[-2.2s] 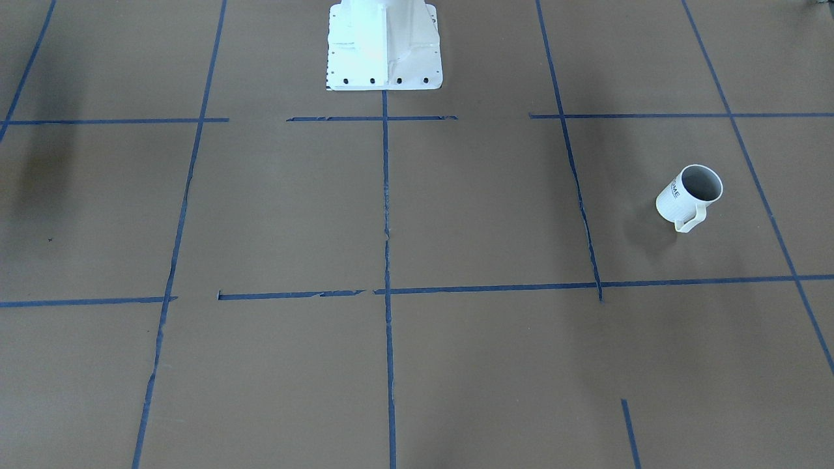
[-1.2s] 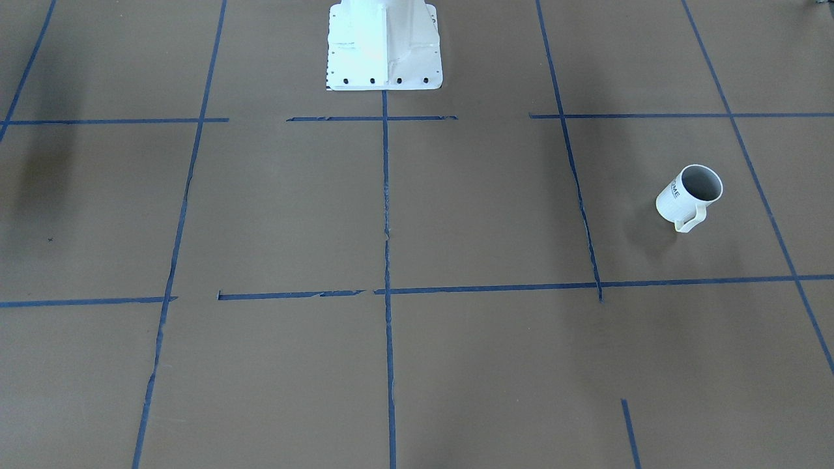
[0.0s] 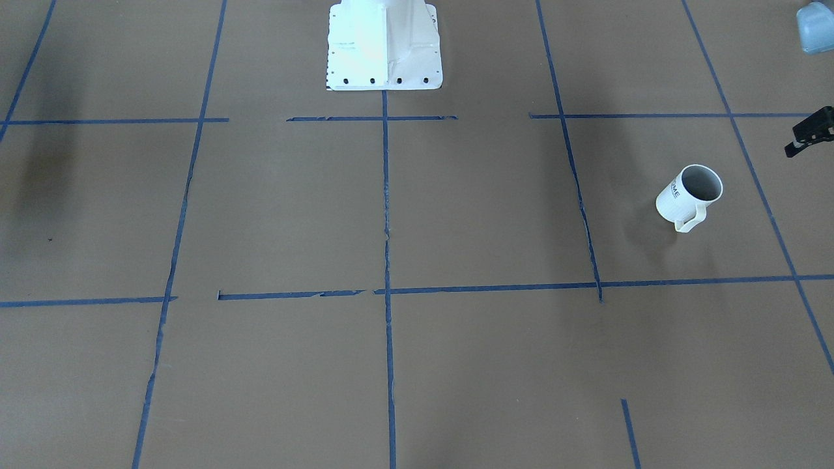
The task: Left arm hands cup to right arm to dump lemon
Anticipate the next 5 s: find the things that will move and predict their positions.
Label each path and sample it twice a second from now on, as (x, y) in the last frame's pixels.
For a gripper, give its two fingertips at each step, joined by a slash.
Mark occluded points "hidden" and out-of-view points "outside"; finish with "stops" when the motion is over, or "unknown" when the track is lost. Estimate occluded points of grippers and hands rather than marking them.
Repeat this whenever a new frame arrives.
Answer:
white mug: (688, 197) (688, 197) (686, 197) (681, 199) (661, 205) (599, 223) (534, 224) (478, 219) (440, 212) (402, 205) (364, 188)
yellow-green lemon: hidden hidden hidden hidden hidden hidden hidden (477, 219) (439, 212) (401, 205) (365, 187)
robot's left gripper: (815, 149)/(770, 147) (749, 164)/(707, 160) (740, 173)/(700, 170) (727, 182)/(705, 180) (700, 188)/(698, 188) (647, 209)/(645, 210) (539, 206)/(537, 206) (476, 209)/(474, 210) (433, 198)/(431, 200) (401, 179)/(399, 180) (384, 166)/(382, 167)
robot's right gripper: outside outside outside outside (6, 157)/outside (114, 186)/(59, 208) (229, 194)/(175, 221) (326, 167)/(276, 193) (357, 158)/(308, 178) (368, 160)/(319, 179) (369, 159)/(321, 178)

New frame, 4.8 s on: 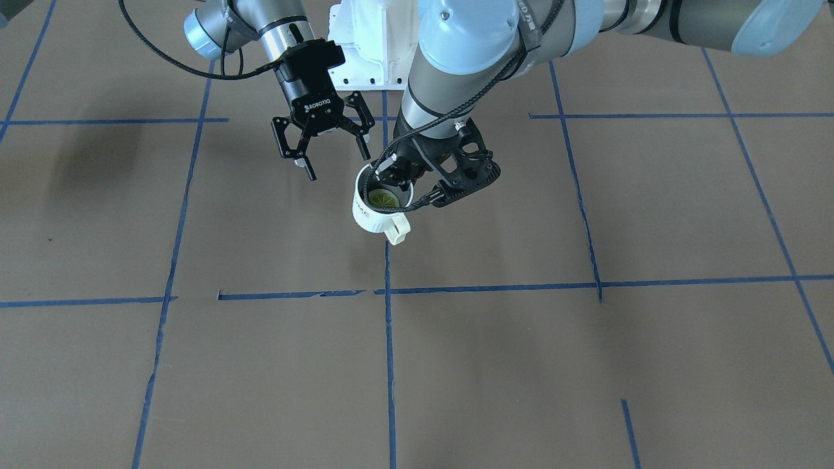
white mug: (382, 202) (350, 176) (345, 168) (345, 161) (345, 155) (334, 153) (255, 154) (161, 157) (66, 159) hidden hidden
yellow-green lemon: (382, 202) (351, 174) (346, 166) (346, 161) (345, 156) (334, 156) hidden hidden hidden hidden hidden
robot's left gripper: (390, 171)/(388, 172) (379, 161)/(377, 162) (372, 150)/(369, 150) (365, 140)/(363, 141) (365, 137)/(361, 138) (388, 113)/(340, 124) (402, 109)/(347, 120) (412, 113)/(358, 126) (413, 114)/(360, 127) (413, 114)/(361, 127) (418, 118)/(366, 131)
robot's right gripper: (369, 159)/(320, 178) (369, 159)/(321, 178) (369, 159)/(320, 178) (369, 158)/(321, 176) (370, 156)/(327, 173) (362, 157)/(319, 173) (289, 157)/(242, 170) (185, 165)/(131, 174) (68, 170)/(28, 183) outside outside

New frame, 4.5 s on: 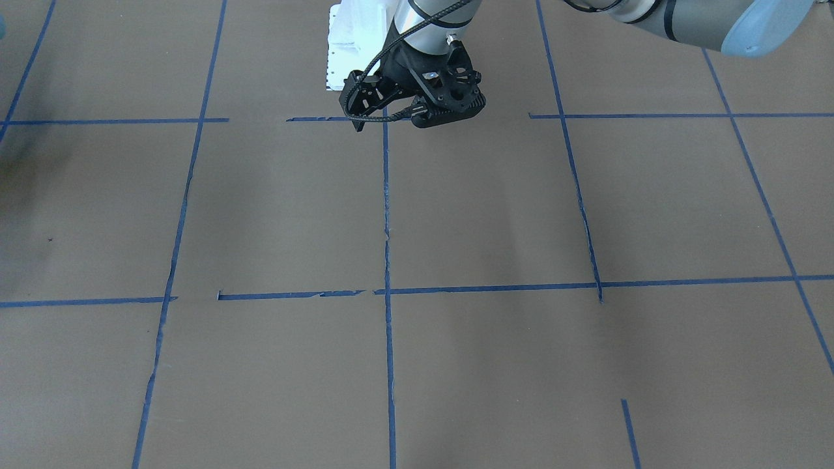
robot's right gripper: outside outside outside outside outside outside outside outside outside outside (80, 286)/(51, 300)

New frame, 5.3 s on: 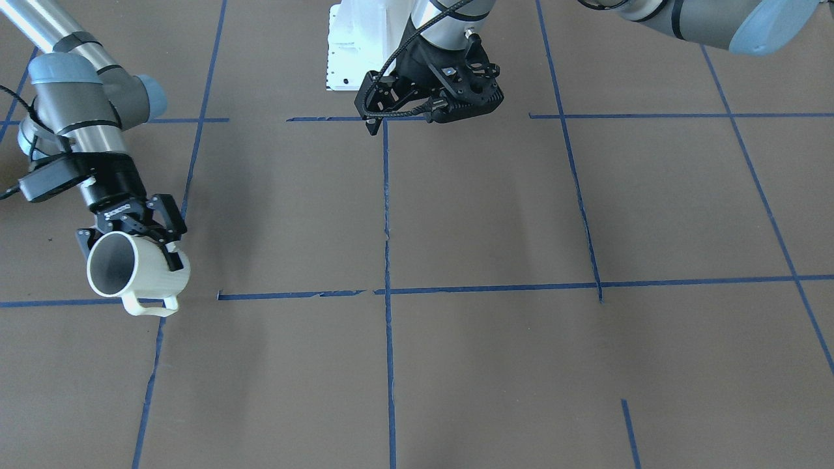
white mug: (138, 271) (246, 240) (317, 215) (334, 204) (339, 197) (343, 192) (344, 192) (340, 191) (336, 190) (337, 190) (398, 188)
robot's left gripper: (426, 117)/(375, 131) (417, 126)/(363, 139) (393, 143)/(337, 159) (387, 152)/(336, 168) (383, 157)/(339, 172) (382, 162)/(345, 176) (379, 165)/(348, 176) (371, 169)/(357, 175) (364, 170)/(362, 171) (358, 165)/(355, 166) (377, 165)/(375, 166)
robot's right gripper: (177, 272)/(132, 291) (278, 248)/(230, 265) (350, 220)/(304, 234) (364, 212)/(317, 224) (366, 202)/(320, 212) (369, 196)/(324, 207) (371, 194)/(325, 205) (369, 196)/(323, 206) (365, 199)/(318, 209) (362, 198)/(313, 208) (354, 202)/(305, 211)

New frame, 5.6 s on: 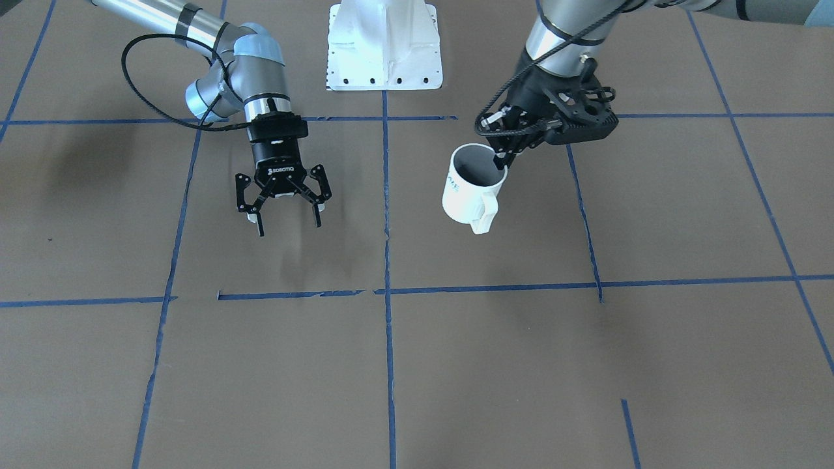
white mug: (473, 186) (562, 189) (650, 191) (688, 188) (699, 186) (701, 190) stops
robot's left gripper: (503, 162)/(501, 163) (617, 177)/(615, 177) (692, 167)/(690, 167) (727, 163)/(726, 163) (732, 162)/(730, 162) (732, 166)/(730, 166) (729, 174)/(724, 174) (745, 173)/(720, 174) (801, 170)/(759, 172) outside/(814, 163) outside
robot's right gripper: (317, 228)/(265, 236) (267, 265)/(213, 276) (207, 292)/(148, 309) (121, 290)/(60, 311) (39, 272)/outside outside outside outside outside outside outside

